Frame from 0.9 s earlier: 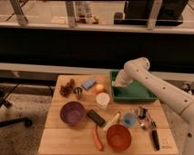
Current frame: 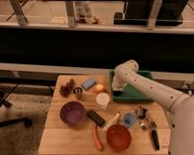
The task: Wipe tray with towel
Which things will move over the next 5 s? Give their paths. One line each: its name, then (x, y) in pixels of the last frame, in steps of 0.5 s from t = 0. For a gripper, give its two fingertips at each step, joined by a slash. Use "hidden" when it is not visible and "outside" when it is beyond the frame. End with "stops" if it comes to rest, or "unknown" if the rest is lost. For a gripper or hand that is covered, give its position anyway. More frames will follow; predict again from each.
white towel: (119, 87) (119, 88) (121, 88) (122, 89) (122, 89) (122, 89) (124, 87) (129, 86) (136, 87) (134, 92) (127, 94)
robot's right gripper: (114, 88)/(114, 87) (115, 88)/(115, 87) (116, 87)/(116, 86) (118, 88)/(118, 87) (119, 89)/(119, 88) (118, 89)/(118, 89) (119, 86)/(119, 85) (126, 83)/(126, 82) (132, 85)/(132, 84) (131, 91)/(131, 90) (121, 97)/(121, 96)

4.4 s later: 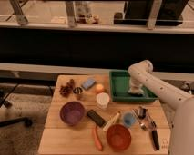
white towel: (136, 91) (129, 93) (121, 95) (116, 97) (119, 94) (121, 91) (125, 90) (129, 90) (130, 93) (125, 96) (122, 96)
green tray: (133, 86) (131, 88) (130, 89) (129, 90) stops
robot's right gripper: (132, 90)/(132, 89) (124, 96)/(124, 95) (115, 100)/(115, 99) (111, 100)/(111, 99) (111, 96)/(111, 95) (116, 91)/(116, 90) (120, 89)/(120, 88) (124, 89)/(124, 88) (125, 93)/(125, 92) (123, 96)/(122, 95) (117, 97)/(117, 96)

